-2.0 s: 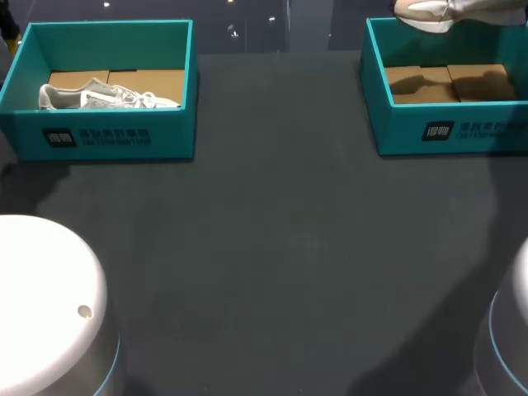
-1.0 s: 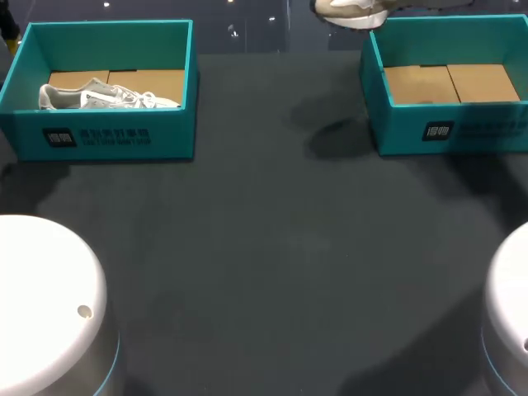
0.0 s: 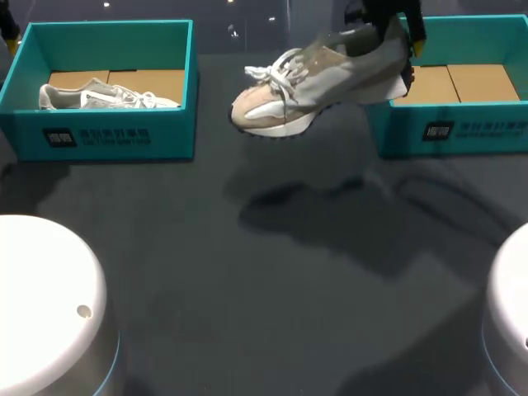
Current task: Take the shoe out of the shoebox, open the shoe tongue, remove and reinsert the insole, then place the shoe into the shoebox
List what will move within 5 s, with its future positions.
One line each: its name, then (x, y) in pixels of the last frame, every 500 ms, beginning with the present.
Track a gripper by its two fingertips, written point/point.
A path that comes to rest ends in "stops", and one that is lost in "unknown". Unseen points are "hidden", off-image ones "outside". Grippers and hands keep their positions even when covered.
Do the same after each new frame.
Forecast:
beige and white sneaker: (321, 84) (306, 129) (298, 143) (284, 187) (279, 210) (281, 226) (282, 242) (282, 250) stops
black and blue insole: hidden hidden hidden (285, 205) (285, 214) (286, 230) (287, 245) (287, 253) stops
robot's right gripper: (401, 64)/(412, 61) (387, 105)/(398, 102) (379, 133)/(389, 131) (358, 180)/(368, 179) (358, 194)/(368, 193) (358, 224)/(368, 225) (359, 241)/(369, 241) (357, 251)/(366, 252) (357, 257)/(366, 258) (355, 256)/(366, 257) (335, 237)/(379, 241)

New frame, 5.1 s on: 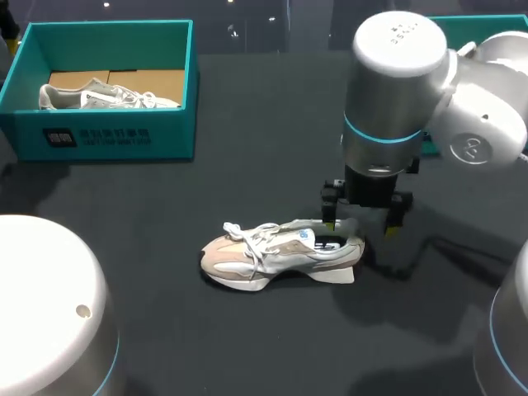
robot's right gripper: (333, 230)/(380, 233) (353, 222)/(397, 210) (387, 224)/(419, 200) (418, 241)/(425, 207) (440, 252)/(436, 212) (440, 258)/(436, 218) (447, 270)/(443, 231) (443, 270)/(438, 231) (419, 267)/(416, 230) (389, 269)/(388, 232) (372, 271)/(373, 234)

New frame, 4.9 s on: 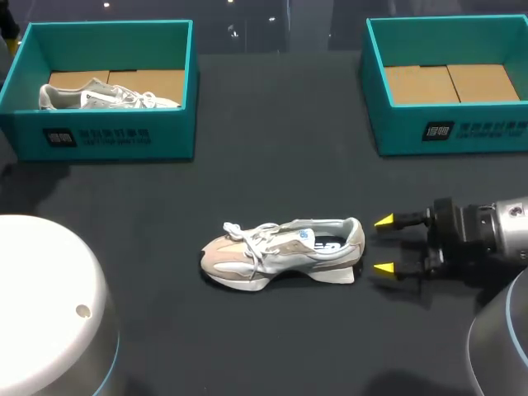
robot's left gripper: (9, 51)/outside (9, 51)/outside (9, 51)/outside (9, 51)/outside (9, 51)/outside (9, 51)/outside (9, 51)/outside (40, 60)/outside (57, 80)/(13, 107) (94, 103)/(71, 139) (111, 118)/(118, 154)
robot's right gripper: (375, 270)/(376, 233) (360, 273)/(361, 235) (343, 273)/(344, 235) (332, 275)/(333, 238) (327, 272)/(328, 238) stops

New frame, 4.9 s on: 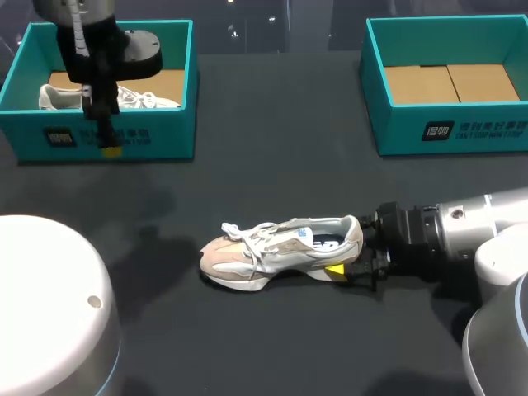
robot's left gripper: (113, 118)/(114, 155) (125, 135)/(154, 164) (148, 157)/(197, 172) (163, 184)/(219, 183) (215, 202)/(268, 206) (227, 203)/(279, 207) (254, 214)/(304, 217) (272, 226)/(318, 229) (276, 233)/(319, 239) (271, 236)/(302, 245) (273, 236)/(293, 242)

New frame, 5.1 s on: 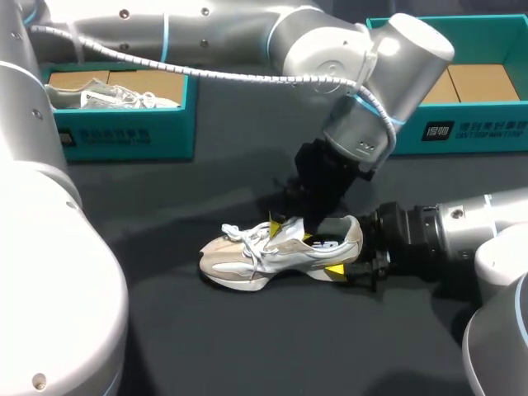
robot's left gripper: (273, 235)/(292, 242) (282, 232)/(283, 233) (256, 223)/(258, 223) (220, 236)/(225, 236) (197, 250)/(223, 253) (198, 230)/(226, 234) (230, 192)/(249, 199) (253, 181)/(253, 181) (282, 206)/(282, 206) (284, 211)/(284, 211) (308, 227)/(308, 227)

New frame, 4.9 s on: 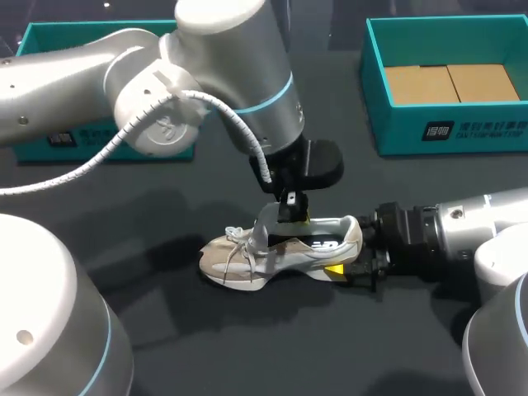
black and blue insole: (285, 254) (285, 254) (285, 254) (285, 254) (285, 254) (285, 254) (285, 254) (285, 250) (283, 242) (288, 235) (301, 232)
robot's left gripper: (304, 225)/(304, 226) (314, 227)/(314, 228) (314, 245)/(314, 245) (301, 260)/(301, 260) (303, 257)/(303, 271) (302, 251)/(303, 267) (303, 250)/(304, 254) (299, 246)/(299, 248) (292, 239)/(292, 240) (300, 225)/(300, 226) (324, 220)/(324, 221)

